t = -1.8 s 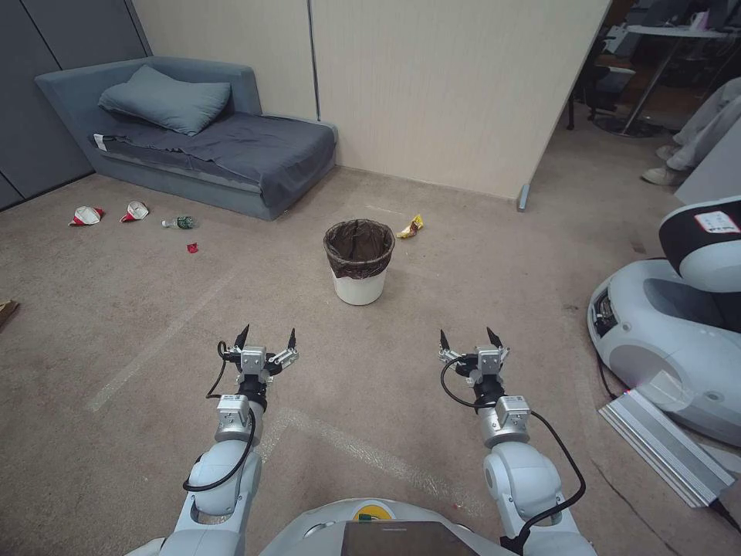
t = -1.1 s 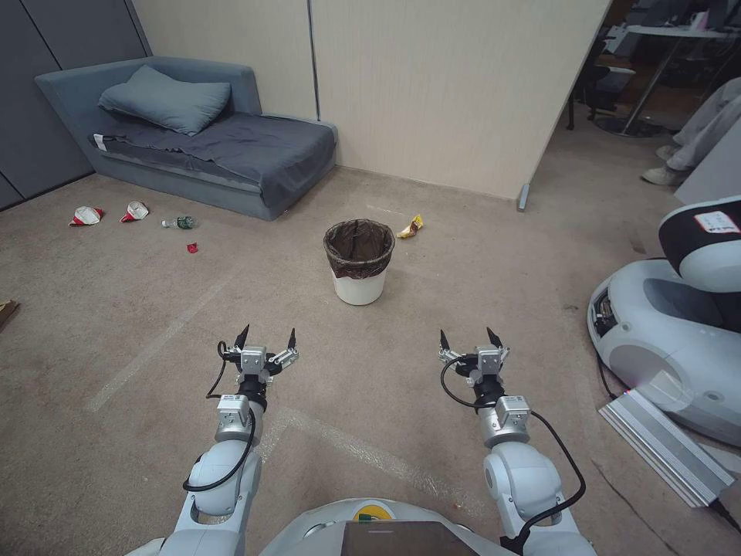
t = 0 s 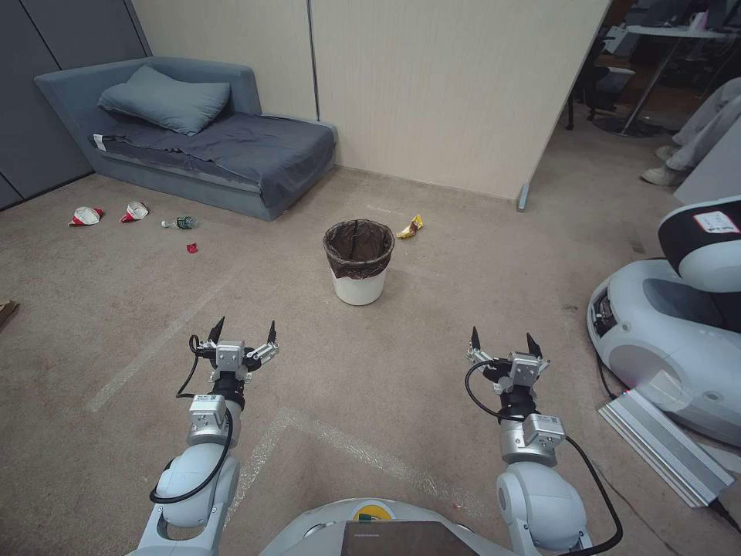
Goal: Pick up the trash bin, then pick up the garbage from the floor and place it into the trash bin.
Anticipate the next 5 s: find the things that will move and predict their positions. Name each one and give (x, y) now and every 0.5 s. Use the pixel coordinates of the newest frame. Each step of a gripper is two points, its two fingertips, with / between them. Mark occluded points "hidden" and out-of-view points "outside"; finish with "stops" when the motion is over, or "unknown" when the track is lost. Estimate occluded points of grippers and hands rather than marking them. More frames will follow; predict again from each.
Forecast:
white trash bin with dark liner: (359, 262) (359, 262) (359, 262) (359, 276) (360, 290) (360, 306) (359, 331) (359, 345) (360, 352) stops
yellow snack wrapper: (411, 228) (411, 228) (411, 228) (413, 237) (415, 246) (417, 257) (420, 272) (422, 280) (422, 284) stops
robot's left gripper: (225, 318)/(275, 320) (223, 319)/(274, 321) (223, 319)/(274, 320) (223, 319)/(274, 321) (223, 320)/(274, 321) (223, 321)/(274, 323) (223, 322)/(274, 323) (230, 324)/(280, 325) (263, 313)/(308, 316) (298, 320)/(339, 325) (303, 328)/(342, 331)

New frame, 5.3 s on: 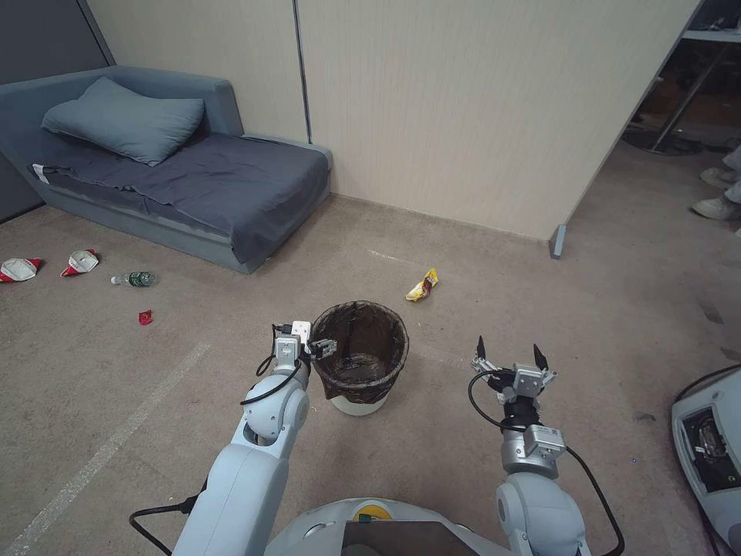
white trash bin with dark liner: (360, 356) (360, 356) (357, 356) (355, 356) (358, 357) (356, 355) (352, 348) (341, 335) (333, 334) stops
yellow snack wrapper: (423, 286) (423, 286) (423, 286) (423, 286) (423, 286) (423, 286) (423, 286) (423, 286) (423, 288) (426, 300) (429, 312)
robot's left gripper: (295, 330)/(334, 332) (289, 333)/(327, 333) (290, 337)/(327, 337) (298, 340)/(327, 341) (312, 338)/(319, 339) (312, 336)/(316, 336) (312, 317)/(315, 317) (294, 301)/(297, 301) (283, 302)/(286, 302) stops
robot's right gripper: (533, 346)/(481, 337) (530, 347)/(478, 338) (529, 347)/(479, 338) (530, 345)/(478, 336) (525, 342)/(474, 334) (525, 341)/(474, 333) (539, 337)/(485, 328) (544, 335)/(490, 324) stops

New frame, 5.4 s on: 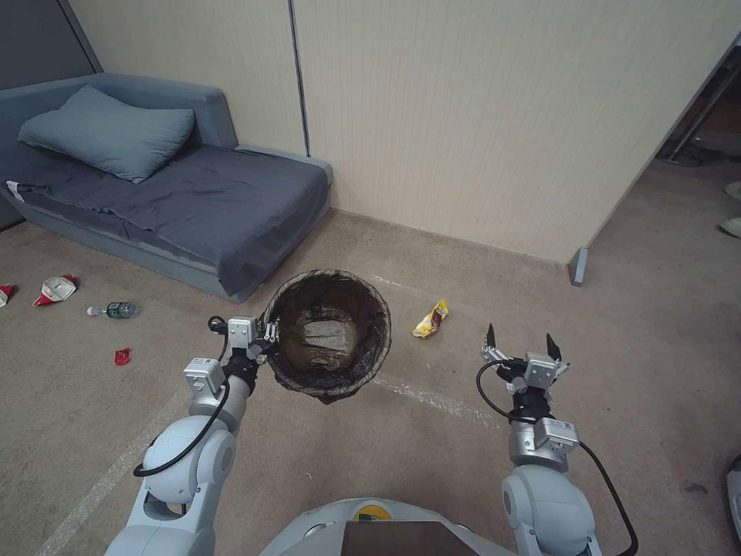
yellow snack wrapper: (431, 321) (435, 337) (438, 351) (438, 351) (438, 351) (438, 351) (438, 351) (438, 351) (438, 351) (439, 351) (432, 343)
robot's right gripper: (546, 335)/(491, 325) (546, 335)/(491, 325) (545, 337)/(491, 327) (516, 334)/(471, 324) (493, 328)/(454, 320) (469, 335)/(435, 325) (463, 345)/(431, 335) (456, 353)/(425, 343) (450, 363)/(419, 354) (449, 367)/(419, 358) (442, 367)/(424, 362)

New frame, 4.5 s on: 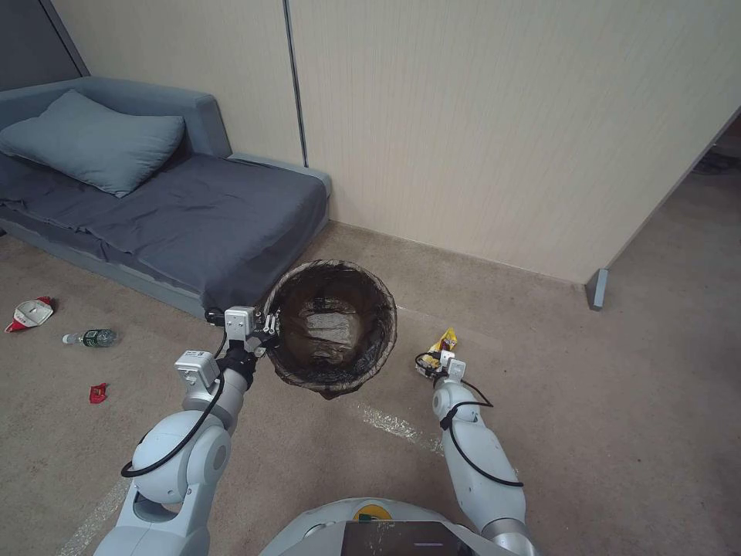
yellow snack wrapper: (439, 351) (432, 343) (442, 344) (449, 343) (470, 310) (466, 281) (428, 264) (380, 294) (342, 326) (338, 339) (339, 349)
robot's right gripper: (449, 367)/(419, 358) (442, 367)/(424, 362) (436, 366)/(435, 366) (439, 365)/(439, 364) (463, 332)/(463, 332) (458, 305)/(458, 305) (424, 301)/(423, 301) (378, 332)/(378, 332) (345, 367)/(345, 367) (346, 367)/(338, 373) (364, 352)/(333, 370)

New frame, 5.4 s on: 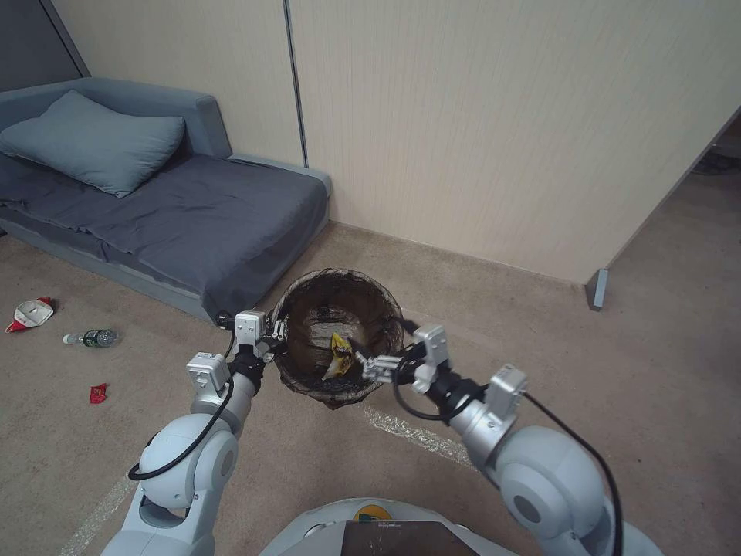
white trash bin with dark liner: (338, 337) (338, 338) (338, 339) (337, 340) (336, 342) (335, 342) (335, 342) (334, 340) (334, 338) (328, 338) (319, 341)
yellow snack wrapper: (339, 357) (340, 358) (340, 359) (339, 360) (338, 361) (337, 361) (337, 361) (336, 359) (336, 358) (331, 358) (322, 361)
robot's left gripper: (287, 302)/(291, 302) (287, 300)/(290, 301) (288, 304)/(291, 305) (287, 307)/(290, 307) (287, 307)/(290, 307) (286, 307)/(289, 307) (285, 307)/(289, 308) (285, 307)/(288, 308) (284, 304)/(287, 305) (283, 304)/(286, 304) (270, 308)/(273, 308)
robot's right gripper: (397, 316)/(355, 337) (477, 292)/(426, 303) (528, 321)/(472, 328) (545, 335)/(488, 340) (537, 335)/(481, 339) (534, 337)/(478, 340) (537, 337)/(482, 340) (540, 337)/(484, 339) (544, 338)/(489, 338) (547, 339)/(491, 338) (554, 339)/(497, 337)

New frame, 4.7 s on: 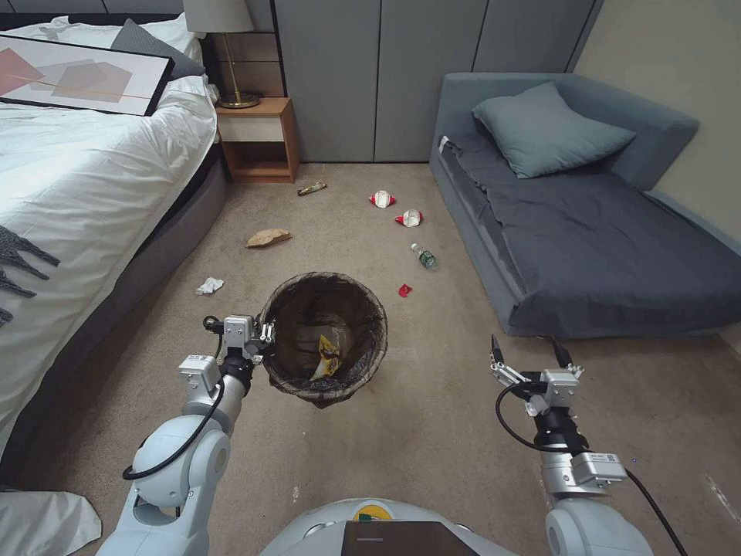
white trash bin with dark liner: (323, 338) (315, 343) (315, 345) (317, 348) (317, 351) (316, 351) stops
yellow snack wrapper: (326, 358) (318, 364) (319, 366) (323, 369) (324, 371) (323, 370) (316, 370) stops
robot's left gripper: (274, 306)/(278, 306) (266, 310)/(269, 311) (266, 313)/(269, 313) (269, 318)/(272, 318) (268, 320)/(271, 320) (267, 320)/(271, 320) (262, 319)/(265, 319) stops
robot's right gripper: (550, 338)/(494, 337) (557, 341)/(499, 338) (562, 342)/(503, 338) (559, 340)/(501, 337) (555, 340)/(498, 337) (553, 339)/(496, 336) (546, 338)/(491, 336) (543, 338)/(489, 336) (529, 337)/(478, 338) (481, 348)/(440, 355) (451, 376)/(419, 389)

